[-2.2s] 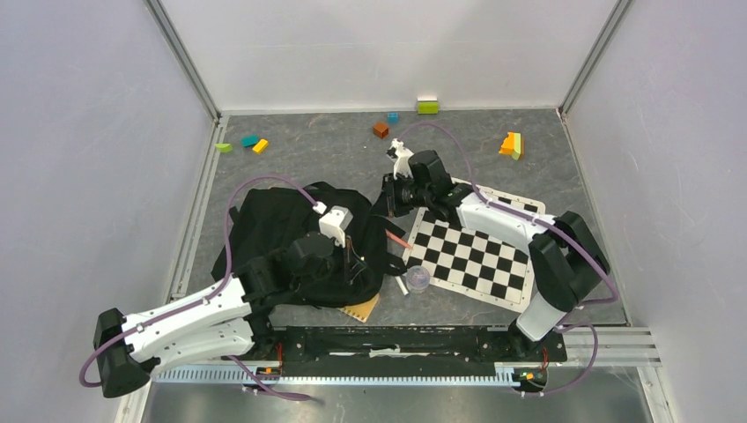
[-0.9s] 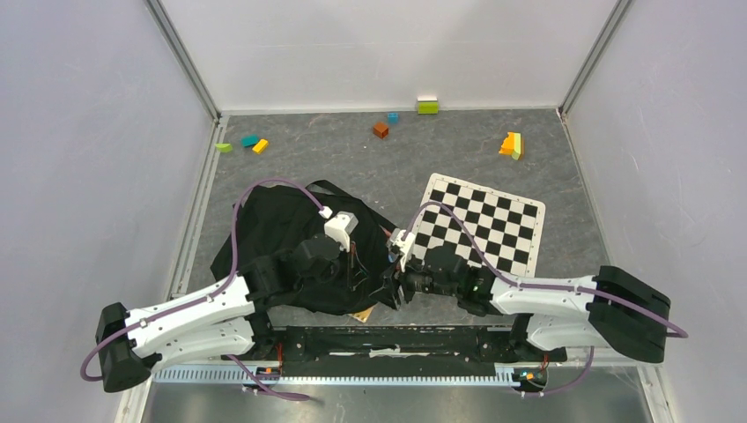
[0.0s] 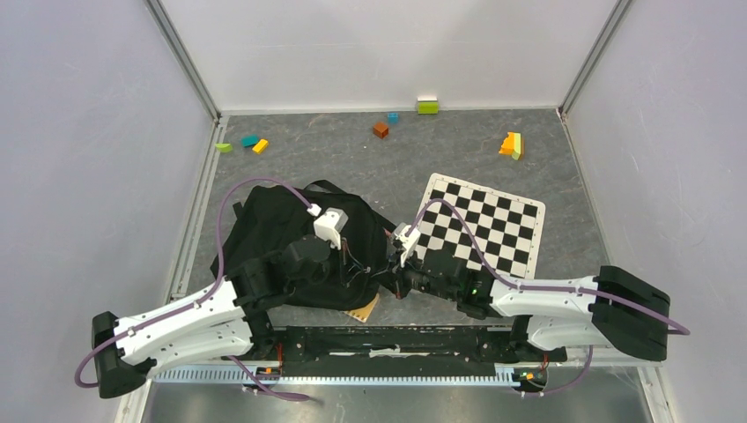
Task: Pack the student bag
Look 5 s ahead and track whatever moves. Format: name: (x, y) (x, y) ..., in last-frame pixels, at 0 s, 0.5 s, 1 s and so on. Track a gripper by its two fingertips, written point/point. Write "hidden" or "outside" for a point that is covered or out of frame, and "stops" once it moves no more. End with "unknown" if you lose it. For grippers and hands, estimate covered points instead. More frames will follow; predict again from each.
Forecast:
robot's left gripper: (361, 265)/(361, 265) (368, 272)/(368, 272) (362, 273)/(362, 273) (361, 275)/(361, 275) (367, 265)/(367, 265) (372, 254)/(372, 254) (375, 253)/(375, 253) (365, 271)/(365, 271) (367, 253)/(367, 253) stops
robot's right gripper: (372, 275)/(372, 275) (377, 274)/(378, 272) (368, 262)/(382, 250) (369, 257)/(369, 257) (376, 238)/(376, 238) (376, 224)/(376, 224) (387, 194)/(387, 194) (392, 199)/(401, 195) (380, 278)/(390, 258) (366, 293)/(379, 272) (370, 264)/(370, 264)

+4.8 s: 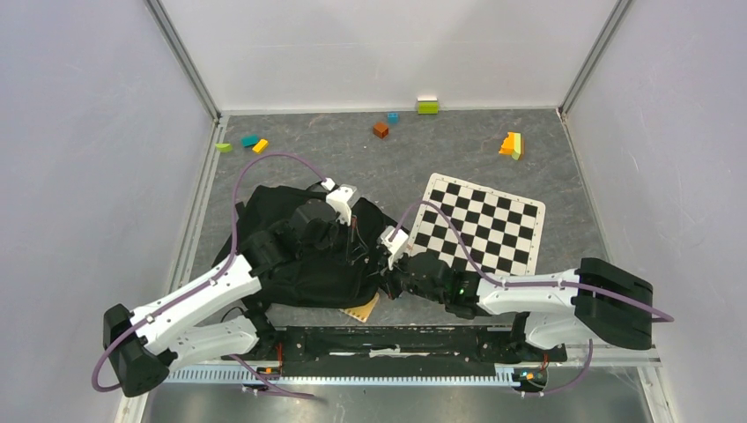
black backpack: (305, 248) (307, 245) (308, 243) (310, 242) (311, 242) (312, 242) (312, 242) (314, 242) (320, 243) stops
robot's left gripper: (367, 248)/(367, 248) (375, 248)/(375, 248) (378, 241)/(387, 247) (368, 235)/(397, 253) (363, 225)/(371, 230) (359, 224)/(359, 225) (363, 227)/(367, 228) (363, 224)/(389, 233) (346, 211)/(376, 214) (324, 207)/(353, 204) (314, 207)/(343, 202)
robot's right gripper: (368, 274)/(368, 274) (378, 245)/(378, 245) (383, 231)/(383, 231) (390, 202)/(409, 191) (416, 217)/(439, 210) (385, 235)/(408, 228) (398, 219)/(398, 219) (408, 224)/(412, 223) (386, 204)/(405, 189) (363, 207)/(371, 187) (383, 216)/(388, 195)

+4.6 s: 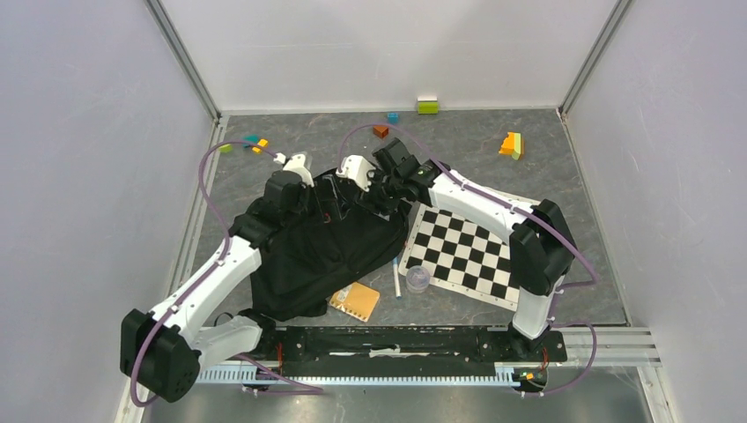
robot's left gripper: (320, 208)/(348, 204) (314, 209)/(343, 205) (316, 215)/(344, 211) (336, 208)/(364, 205) (377, 197)/(405, 197) (392, 212)/(404, 212) (399, 213)/(399, 213) (400, 208)/(400, 208) (400, 206)/(400, 206) (395, 195)/(395, 195) (388, 187)/(388, 187)
robot's right gripper: (371, 212)/(377, 193) (384, 216)/(388, 197) (393, 216)/(393, 216) (398, 212)/(398, 212) (401, 224)/(401, 224) (399, 227)/(399, 227) (403, 234)/(403, 234) (398, 250)/(398, 250) (386, 258)/(386, 258) (376, 266)/(376, 266) (357, 274)/(357, 274)

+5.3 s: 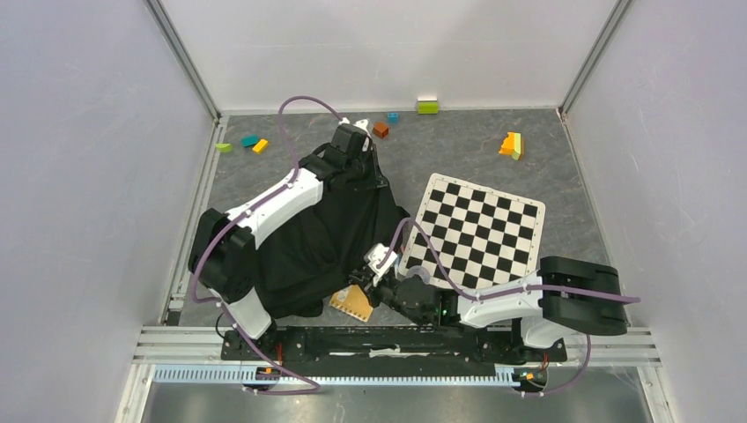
orange spiral notebook: (356, 301) (354, 302) (354, 303) (354, 303) (363, 299) (374, 296) stops
robot's left gripper: (384, 180)/(384, 180) (366, 129)/(367, 129) (326, 144)/(357, 140) (274, 198)/(308, 193) (264, 198)/(298, 193) (266, 206)/(300, 201) (249, 226)/(278, 213) (266, 226)/(276, 221) stops
robot's right gripper: (348, 276)/(348, 276) (336, 297)/(337, 297) (354, 269)/(381, 247) (377, 262)/(404, 250) (387, 218)/(387, 218) (365, 143)/(388, 131) (320, 214)/(337, 202) (296, 216)/(311, 209) (281, 218)/(296, 210) (288, 217)/(288, 217) (329, 230)/(329, 230)

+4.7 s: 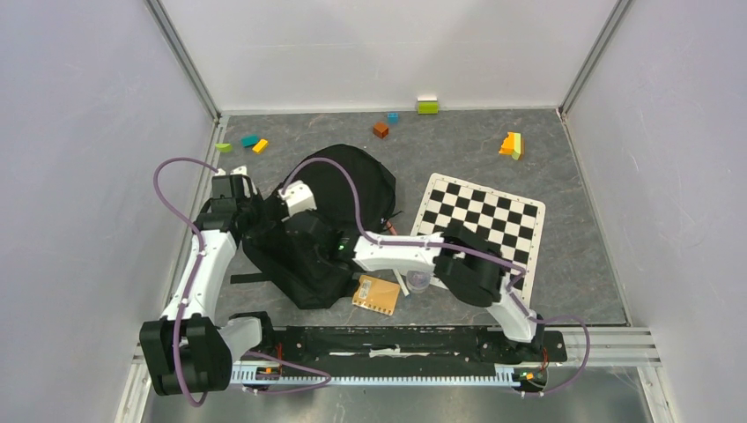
robot's left gripper: (272, 224)/(272, 224) (272, 223)/(272, 223) (274, 223)/(274, 223) (274, 223)/(274, 223) (274, 222)/(274, 222) (274, 222)/(274, 222) (274, 223)/(274, 223) (276, 222)/(276, 222) (282, 196)/(282, 196) (263, 178)/(291, 168) (275, 179)/(304, 170)
robot's right gripper: (299, 219)/(299, 219) (335, 233)/(335, 233) (301, 230)/(311, 225) (286, 222)/(298, 220) (281, 214)/(288, 213) (287, 209)/(287, 209) (324, 220)/(324, 220) (350, 235)/(350, 235) (372, 245)/(372, 244) (336, 226)/(356, 207) (330, 210)/(349, 195)

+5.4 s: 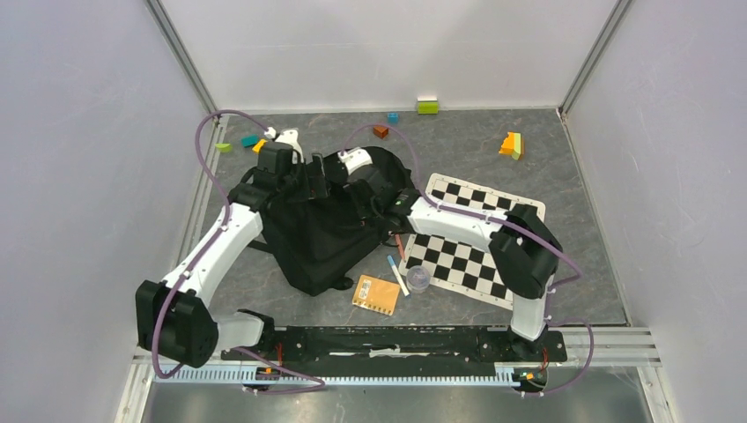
robot's left gripper: (296, 188)/(327, 185) (304, 197)/(336, 194) (314, 194)/(320, 194) (313, 177)/(325, 178) (306, 207)/(334, 198) (321, 206)/(339, 201) (326, 203)/(326, 203) (333, 209)/(333, 209) (327, 214)/(327, 214) stops
robot's right gripper: (362, 198)/(362, 198) (361, 204)/(361, 204) (363, 202)/(363, 202) (367, 199)/(367, 199) (360, 204)/(360, 204) (356, 207)/(356, 207) (362, 202)/(362, 202) (361, 205)/(383, 192) (410, 267)/(436, 250) (409, 290)/(435, 270) (418, 293)/(435, 281)

